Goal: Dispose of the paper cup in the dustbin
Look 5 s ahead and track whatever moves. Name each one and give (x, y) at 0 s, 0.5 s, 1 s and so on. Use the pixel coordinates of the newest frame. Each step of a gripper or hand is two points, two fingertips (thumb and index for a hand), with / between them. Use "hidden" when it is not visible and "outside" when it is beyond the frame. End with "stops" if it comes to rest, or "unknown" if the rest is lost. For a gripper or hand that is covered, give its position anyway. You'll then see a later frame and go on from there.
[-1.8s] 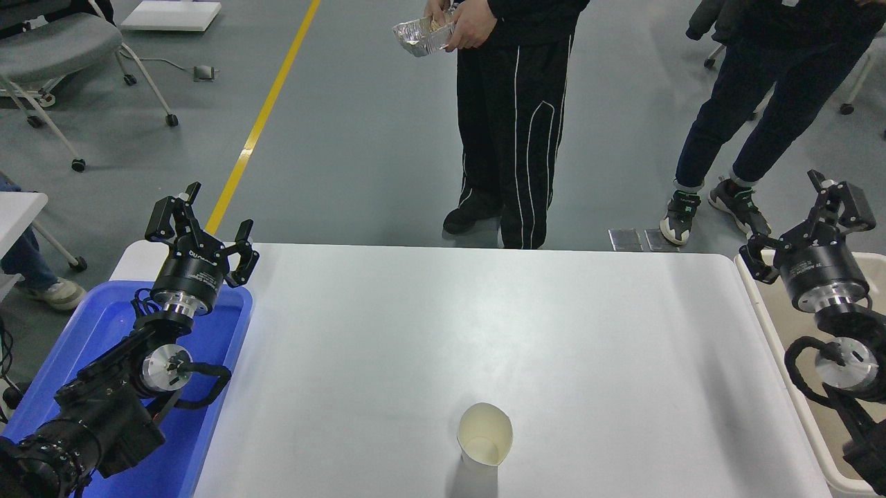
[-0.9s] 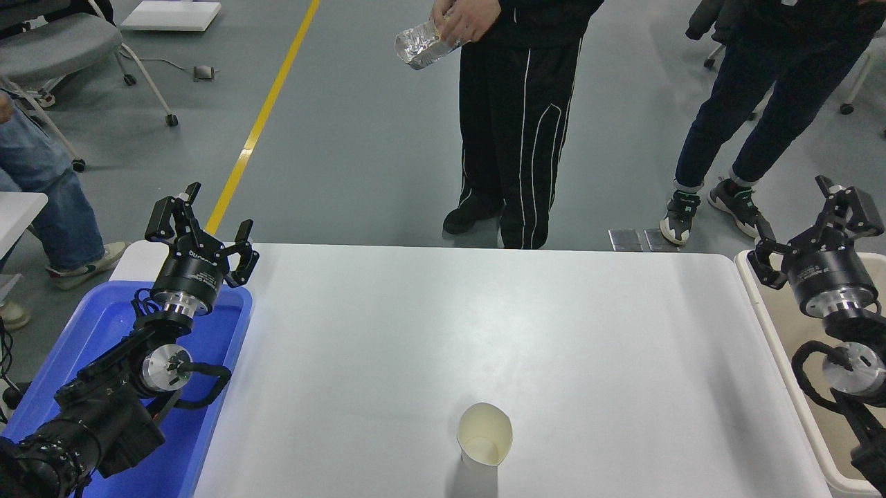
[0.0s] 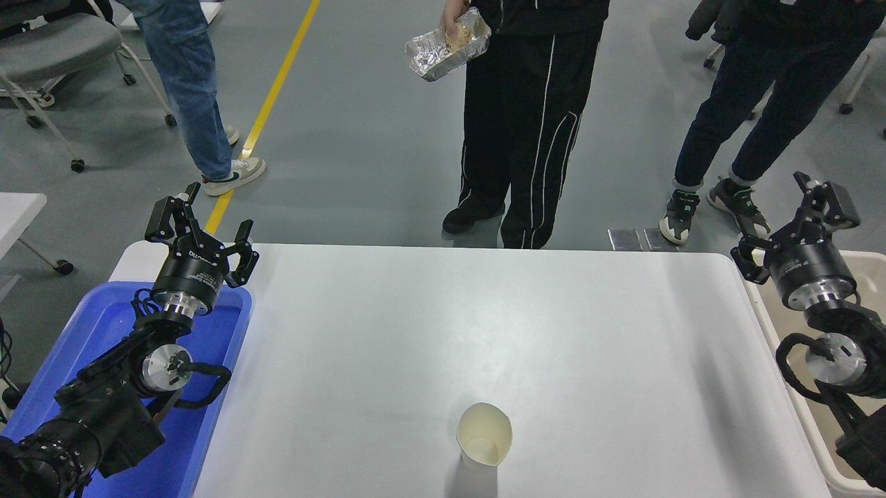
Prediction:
white paper cup: (483, 437) (483, 437) (483, 437) (483, 437) (483, 437) (483, 437) (487, 434) (496, 422) (486, 372) (479, 261) (505, 130)
aluminium foil tray: (448, 46) (461, 58) (413, 51) (439, 64) (451, 67) (471, 74) (484, 75) (481, 71) (458, 71) (443, 71) (443, 70)
right gripper: (741, 217)/(797, 173) (674, 201)/(698, 150) (559, 144)/(555, 135) (496, 234)/(489, 246) (488, 345)/(484, 359) (484, 402)/(483, 418) (491, 411)/(494, 424) (503, 400)/(507, 412) (500, 347)/(500, 362) (506, 239)/(500, 255) (543, 117)/(534, 131)
left hand of person in black tracksuit: (458, 33)/(448, 43) (472, 44)/(462, 57) (424, 34)/(415, 45) (442, 55)/(417, 68) (455, 61)/(432, 70) (475, 68)/(452, 76) (485, 70)/(462, 80) (481, 66)/(456, 77) (459, 64)/(435, 74) (444, 64)/(422, 73) (444, 64)/(421, 72)

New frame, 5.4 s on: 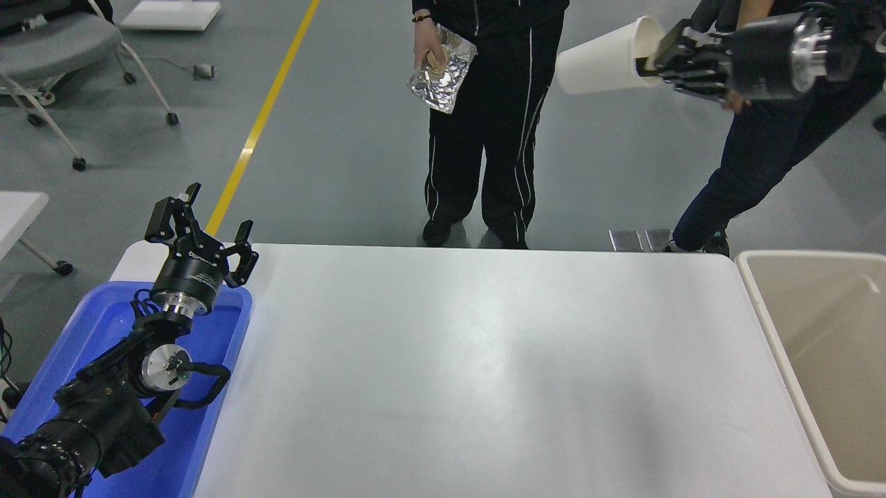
white paper cup: (611, 58) (809, 110) hidden hidden (885, 346) hidden hidden hidden hidden hidden hidden
aluminium foil tray: (443, 69) (441, 71) (442, 73) (443, 76) (473, 90) (499, 99) (510, 99) (486, 90) (573, 109) (622, 171) (615, 155)
right gripper: (648, 53)/(638, 66) outside outside outside outside outside outside outside outside (759, 30)/(825, 3) (715, 147)/(774, 103)
left hand of person in black tracksuit: (444, 64)/(421, 72) (443, 65)/(419, 73) (443, 66)/(419, 74) (445, 68)/(421, 77) (474, 83)/(449, 96) (499, 93)/(473, 105) (512, 94)/(484, 103) (490, 83)/(467, 89) (570, 100)/(544, 119) (621, 161)/(591, 172) (620, 147)/(601, 146)

